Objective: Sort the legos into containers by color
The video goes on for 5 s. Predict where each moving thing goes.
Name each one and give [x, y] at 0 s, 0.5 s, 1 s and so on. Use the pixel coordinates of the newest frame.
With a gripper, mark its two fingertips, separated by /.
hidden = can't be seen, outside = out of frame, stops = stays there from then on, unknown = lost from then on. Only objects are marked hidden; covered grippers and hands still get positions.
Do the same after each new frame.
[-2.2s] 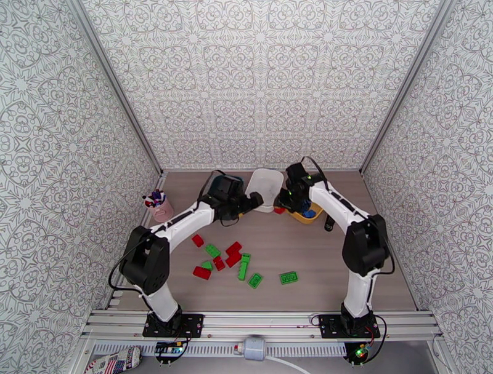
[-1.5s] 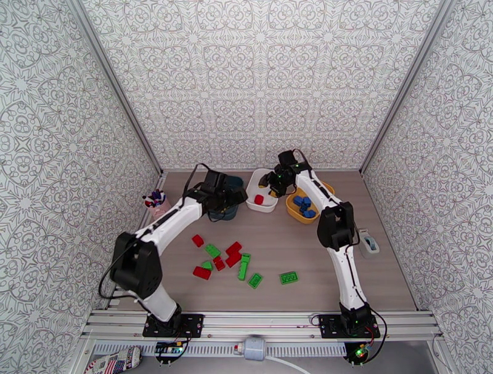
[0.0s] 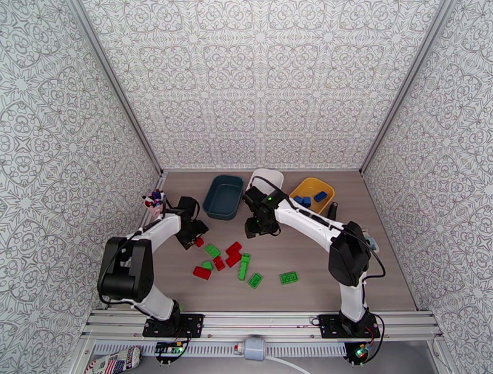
small red lego brick: [199, 242] [202, 240] [206, 239] [230, 214] [259, 203] [271, 201] stops
left gripper: [192, 246]/[206, 233] [197, 244]/[208, 234] [202, 242]/[210, 235] [225, 217]/[232, 210] [244, 199]/[254, 189] [244, 202]/[257, 192] [236, 212]/[250, 206] [231, 236]/[246, 235] [227, 245]/[243, 249] [225, 243]/[238, 247] [226, 238]/[237, 240]
right gripper: [249, 236]/[264, 233] [250, 232]/[265, 230] [251, 227]/[267, 226] [266, 219]/[281, 224] [275, 218]/[290, 225] [278, 221]/[293, 228] [277, 223]/[293, 230] [277, 235]/[293, 239] [279, 242]/[295, 247] [278, 242]/[295, 247] [276, 239]/[292, 245]

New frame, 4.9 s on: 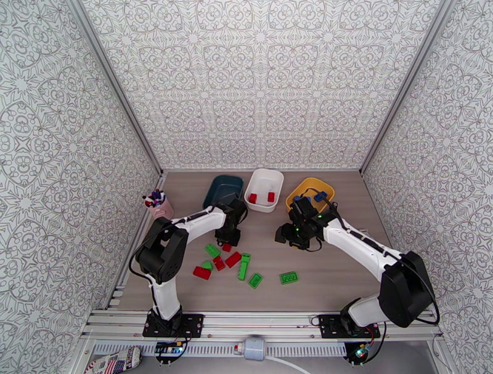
long red lego brick: [228, 245] [243, 222] [253, 209] [262, 200] stops
stepped red lego brick: [219, 263] [219, 263] [219, 263] [219, 263] hidden hidden hidden hidden hidden [223, 259] [235, 244]
left gripper: [223, 242]/[234, 245] [238, 220]/[248, 219] [241, 210]/[253, 205] [240, 202]/[256, 193] [232, 225]/[248, 216] [221, 255]/[238, 247] [212, 278]/[229, 272] [212, 275]/[228, 268] [212, 271]/[227, 264] [217, 263]/[230, 256] [229, 248]/[241, 241]
right gripper: [278, 242]/[294, 247] [269, 228]/[284, 235] [271, 225]/[286, 232] [275, 225]/[291, 232] [270, 235]/[287, 239] [263, 247]/[280, 248] [258, 256]/[275, 255] [259, 256]/[276, 254] [259, 255]/[276, 254] [261, 249]/[278, 249] [265, 235]/[280, 240]

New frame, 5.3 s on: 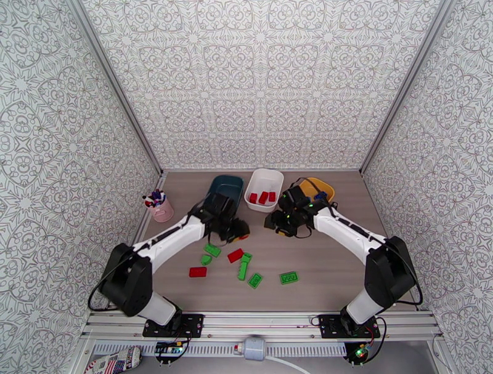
stepped red lego brick: [243, 235] [260, 201] [264, 187] stops
long red lego brick: [236, 255] [236, 255] [236, 255] [236, 255] [236, 255] hidden [231, 253] [235, 245] [246, 205] [252, 198] [258, 190]
left gripper: [236, 239]/[247, 232] [250, 206]/[263, 196] [243, 206]/[261, 196] [226, 242]/[245, 238] [216, 269]/[237, 271] [218, 263]/[240, 263] [225, 252]/[238, 254] [230, 244]/[240, 244] [240, 210]/[250, 203] [235, 211]/[248, 204] [231, 212]/[247, 204]
right gripper: [267, 227]/[282, 234] [277, 214]/[290, 223] [281, 219]/[296, 228] [273, 235]/[290, 241] [265, 247]/[283, 249] [266, 246]/[283, 249] [267, 246]/[283, 249] [264, 245]/[282, 248] [271, 220]/[286, 229] [273, 221]/[288, 229] [274, 221]/[290, 229]

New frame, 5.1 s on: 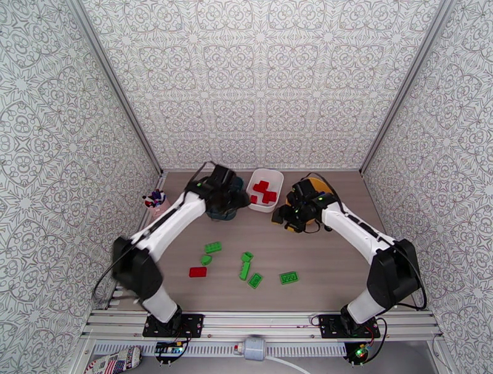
long red lego brick: [198, 272] [198, 272] [198, 272] [198, 272] [198, 272] [196, 272] [194, 252] [229, 219] [264, 186] stops
left gripper: [230, 212]/[246, 204] [206, 250]/[218, 233] [188, 283]/[195, 258] [193, 285]/[196, 260] [195, 282]/[197, 262] [193, 279]/[194, 265] [187, 259]/[191, 244] [218, 219]/[227, 204] [249, 178]/[263, 164] [242, 200]/[259, 189] [236, 243]/[254, 239]
right gripper: [274, 222]/[290, 229] [262, 235]/[279, 238] [252, 245]/[270, 245] [248, 240]/[265, 240] [246, 238]/[263, 238] [250, 236]/[267, 237] [267, 220]/[283, 225] [278, 218]/[293, 225] [289, 215]/[303, 225] [288, 228]/[304, 236] [281, 251]/[298, 256]

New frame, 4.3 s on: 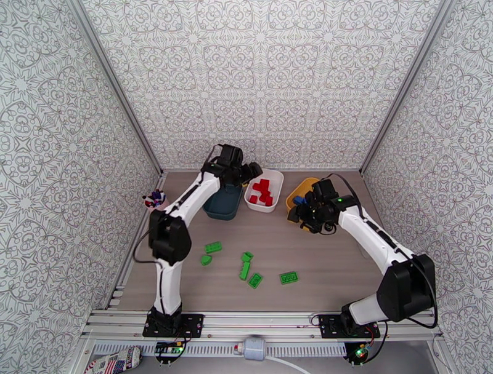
long green lego brick: [245, 271] [245, 271] [245, 271] [245, 271] [246, 272] hidden [223, 215] [227, 206] stops
left gripper: [244, 185]/[260, 172] [238, 229]/[256, 223] [234, 263]/[253, 264] [237, 273]/[252, 275] [240, 273]/[251, 275] [234, 259]/[244, 259] [220, 224]/[228, 218] [214, 204]/[229, 193] [215, 208]/[232, 202] [227, 241]/[245, 242] [242, 277]/[258, 286]
right gripper: [290, 221]/[306, 229] [283, 243]/[300, 249] [277, 262]/[295, 266] [276, 267]/[293, 271] [275, 265]/[292, 269] [266, 254]/[283, 258] [244, 220]/[265, 229] [248, 205]/[270, 215] [262, 213]/[285, 222] [277, 237]/[299, 246] [292, 264]/[314, 272]

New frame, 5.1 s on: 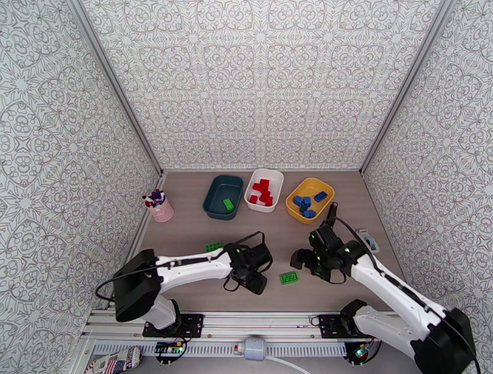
medium green lego brick: hidden hidden hidden [240, 228] [224, 203] [217, 208] hidden [216, 211] stops
left gripper: [243, 282]/[260, 292] [246, 279]/[260, 287] [249, 277]/[260, 283] [237, 238]/[247, 236] [218, 205]/[229, 199] [213, 200]/[229, 192] [229, 216]/[248, 215] [258, 248]/[277, 255] [275, 271]/[290, 282] [280, 275]/[294, 289] [284, 272]/[290, 284]
right gripper: [294, 267]/[316, 275] [295, 269]/[317, 279] [295, 271]/[317, 282] [274, 239]/[294, 250] [263, 226]/[283, 237] [267, 228]/[288, 238] [277, 238]/[298, 248] [297, 256]/[320, 270] [310, 275]/[332, 290] [313, 282]/[334, 295] [313, 282]/[334, 295]

